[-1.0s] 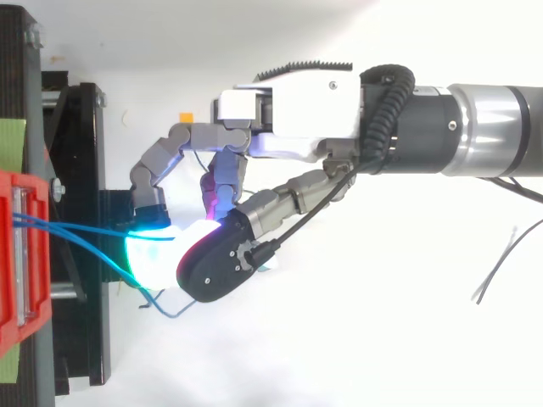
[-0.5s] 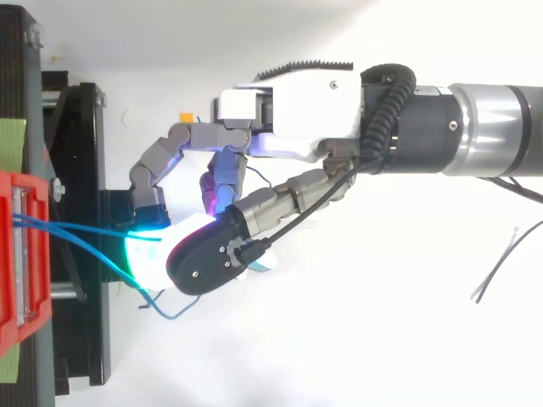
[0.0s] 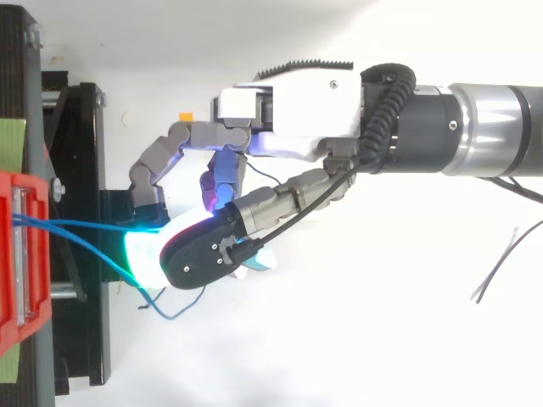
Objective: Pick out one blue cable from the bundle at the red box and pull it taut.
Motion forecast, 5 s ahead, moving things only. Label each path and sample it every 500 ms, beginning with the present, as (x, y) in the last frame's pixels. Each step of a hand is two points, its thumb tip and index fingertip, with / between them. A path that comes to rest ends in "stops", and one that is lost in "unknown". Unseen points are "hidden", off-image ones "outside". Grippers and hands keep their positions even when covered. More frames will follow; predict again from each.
thin blue cable: (160, 232) (160, 234) (156, 227) (157, 229) (158, 230) (160, 228) (161, 231) (169, 237) (181, 237) (182, 227) (181, 226)
five-fingered robot hand: (164, 265)/(155, 280) (172, 257)/(154, 278) (162, 231)/(158, 261) (164, 236)/(158, 258) (170, 246)/(159, 259) (172, 254)/(160, 264) (171, 259)/(162, 267) (183, 268)/(173, 273) (196, 270)/(188, 273) (191, 256)/(182, 264) (190, 254)/(179, 262)

